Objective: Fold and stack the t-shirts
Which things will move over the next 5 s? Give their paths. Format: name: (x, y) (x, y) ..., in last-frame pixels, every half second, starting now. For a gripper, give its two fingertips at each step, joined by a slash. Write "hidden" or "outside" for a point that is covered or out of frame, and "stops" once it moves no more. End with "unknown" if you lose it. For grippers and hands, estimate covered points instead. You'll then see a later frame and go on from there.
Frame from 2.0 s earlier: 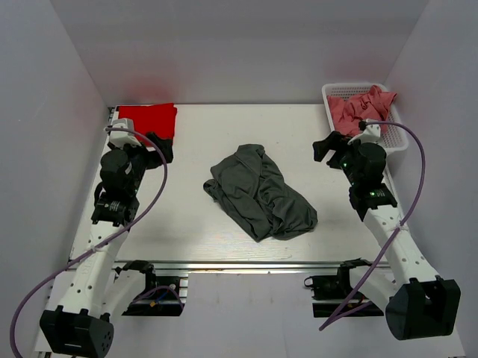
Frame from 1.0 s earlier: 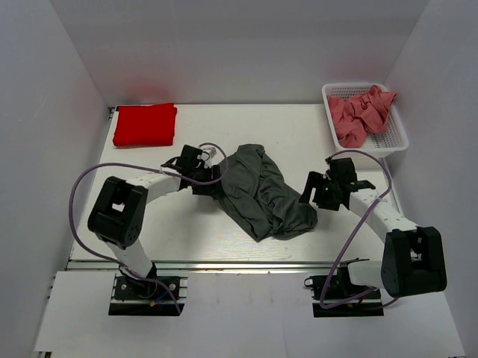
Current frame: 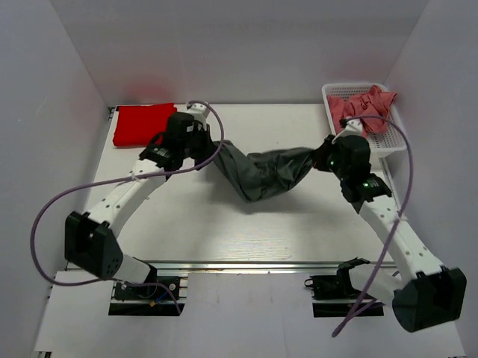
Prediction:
dark green t-shirt: (261, 170) (254, 138) (258, 131) (252, 146) (254, 174) (255, 182) (255, 182) (249, 188) (247, 189) (251, 186) (251, 186)
robot's left gripper: (216, 149)/(216, 149) (178, 110)/(178, 110) (182, 100)/(182, 100) (207, 62)/(207, 62) (182, 165)/(206, 164) (194, 153)/(217, 152) (211, 153)/(229, 154) (208, 167)/(208, 167) (193, 208)/(215, 206) (173, 192)/(196, 190) (177, 194)/(191, 193)
robot's right gripper: (313, 152)/(313, 152) (370, 105)/(370, 105) (382, 97)/(382, 97) (351, 70)/(351, 70) (329, 149)/(350, 156) (309, 163)/(332, 169) (295, 204)/(316, 209) (293, 194)/(314, 200) (291, 143)/(311, 147) (296, 156)/(318, 160) (295, 179)/(316, 183)

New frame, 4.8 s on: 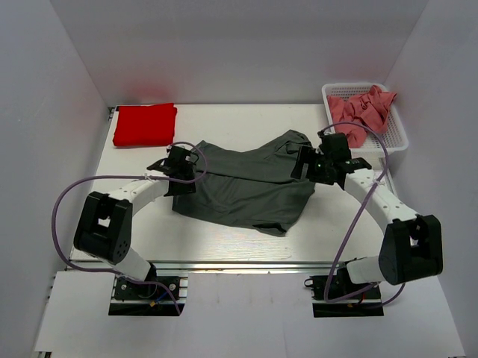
dark green t-shirt: (251, 186) (251, 186) (252, 184) (253, 181) (249, 168) (249, 148) (256, 154) (240, 188) (230, 202) (244, 186) (246, 183)
robot's left gripper: (174, 193)/(190, 191) (180, 200)/(187, 199) (187, 191)/(187, 191) (187, 175)/(187, 175) (184, 165)/(184, 165) (165, 91)/(165, 91) (137, 85)/(137, 85) (121, 100)/(121, 100) (176, 127)/(176, 127) (175, 128)/(197, 125) (169, 167)/(191, 161)
robot's right gripper: (293, 175)/(314, 179) (296, 187)/(318, 191) (286, 214)/(305, 213) (279, 236)/(293, 235) (299, 210)/(299, 210) (333, 126)/(333, 126) (347, 114)/(347, 114) (324, 144)/(324, 144) (284, 137)/(284, 137) (289, 120)/(306, 105) (297, 139)/(320, 140)

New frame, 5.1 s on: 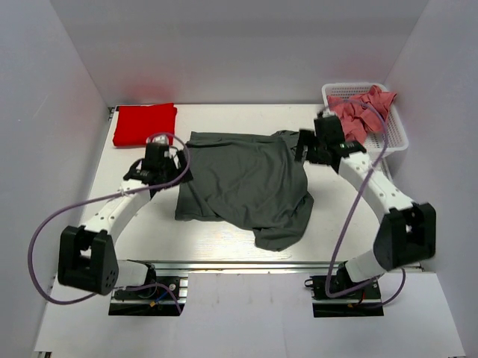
dark green t-shirt: (246, 183) (246, 183) (246, 183) (247, 184) (252, 184) (254, 184) (254, 184) (260, 172) (260, 169) (267, 173) (260, 180)
robot's left gripper: (168, 183)/(190, 176) (172, 217)/(186, 210) (186, 214)/(189, 213) (184, 207)/(184, 207) (174, 189)/(174, 189) (185, 215)/(192, 213) (195, 214)/(195, 214) (177, 148)/(177, 148) (145, 120)/(145, 120) (102, 120)/(102, 120) (128, 123)/(128, 123)
robot's right gripper: (298, 157)/(321, 160) (299, 216)/(321, 222) (299, 214)/(317, 221) (306, 216)/(306, 216) (326, 200)/(326, 200) (329, 214)/(329, 214) (330, 214)/(330, 214) (340, 177)/(340, 177) (380, 139)/(380, 139) (429, 138)/(429, 138) (389, 133)/(389, 133)

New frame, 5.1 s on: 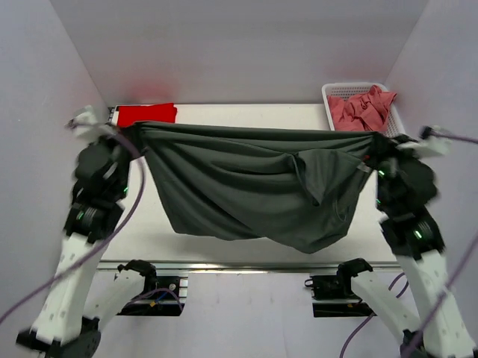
dark green t-shirt: (258, 182) (259, 180) (258, 174) (258, 170) (258, 170) (258, 170) (259, 170) (268, 161) (268, 170) (266, 173) (265, 152)
robot's left gripper: (138, 123)/(138, 123) (171, 143)/(171, 143) (182, 129)/(182, 128) (183, 127)/(203, 123) (184, 188)/(205, 184) (194, 213)/(210, 212) (206, 206)/(207, 206) (199, 162)/(199, 162) (164, 154)/(164, 154) (174, 138)/(174, 138) (172, 107)/(172, 107)
robot's right gripper: (377, 132)/(377, 132) (338, 148)/(338, 148) (324, 124)/(325, 124) (308, 128)/(329, 131) (308, 179)/(330, 184) (314, 220)/(333, 228) (318, 217)/(319, 217) (332, 164)/(332, 164) (366, 162)/(366, 162) (355, 149)/(355, 149) (360, 109)/(360, 109)

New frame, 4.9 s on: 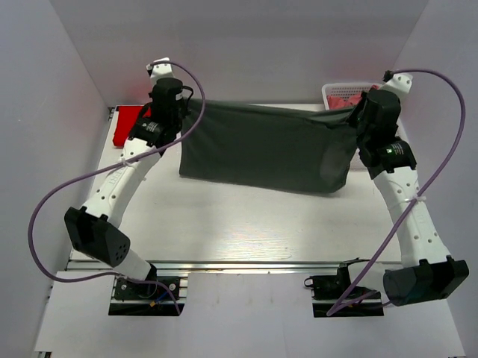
dark green t-shirt: (267, 147) (260, 168) (257, 194) (257, 195) (257, 195) (257, 195) (260, 179) (260, 147) (261, 110) (265, 99) (259, 69)
robot's left gripper: (175, 102)/(175, 102) (176, 180)/(176, 180) (180, 232)/(180, 232) (166, 226)/(189, 216) (171, 235)/(190, 228) (187, 230)/(187, 230) (189, 183)/(189, 183) (171, 108)/(171, 108) (158, 53)/(158, 53) (169, 40)/(169, 40) (163, 31)/(163, 31)
robot's right gripper: (360, 107)/(360, 107) (339, 181)/(339, 181) (330, 230)/(331, 230) (326, 210)/(349, 222) (320, 223)/(341, 233) (320, 235)/(321, 236) (319, 191)/(319, 191) (346, 125)/(346, 125) (367, 72)/(367, 72) (355, 35)/(355, 35) (346, 10)/(346, 10)

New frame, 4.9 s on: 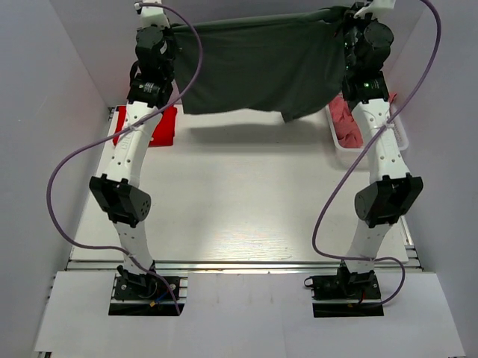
dark green t-shirt: (260, 64) (256, 111) (259, 156) (259, 166) (260, 165) (260, 161) (260, 160) (260, 160) (252, 180) (249, 192) (249, 192)
robot's left gripper: (164, 29)/(164, 29) (177, 134)/(177, 134) (184, 186)/(184, 186) (184, 202)/(184, 202) (186, 193)/(186, 193) (189, 171)/(189, 171) (174, 166)/(194, 156) (194, 176)/(213, 169) (184, 201)/(204, 193) (169, 202)/(190, 193) (169, 196)/(190, 188)
robot's right gripper: (346, 8)/(346, 8) (321, 130)/(321, 130) (321, 181)/(321, 181) (330, 207)/(330, 207) (327, 196)/(327, 196) (322, 174)/(323, 174) (311, 157)/(328, 163) (307, 179)/(328, 186) (302, 201)/(320, 208) (296, 208)/(315, 211) (291, 217)/(305, 218)

